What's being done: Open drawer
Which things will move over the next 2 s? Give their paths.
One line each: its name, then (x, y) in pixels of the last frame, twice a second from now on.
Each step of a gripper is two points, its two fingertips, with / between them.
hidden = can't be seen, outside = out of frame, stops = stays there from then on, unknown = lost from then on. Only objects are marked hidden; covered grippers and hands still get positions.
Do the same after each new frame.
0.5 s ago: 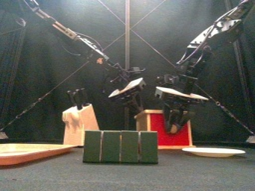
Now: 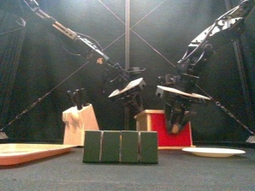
red-fronted wooden drawer: (170, 130) (173, 130) (176, 130) (179, 129) (182, 129)
right gripper: (170, 132)/(179, 130) (173, 132)/(183, 130) (176, 132)/(186, 130) (181, 131)/(192, 130) (185, 131)/(195, 131)

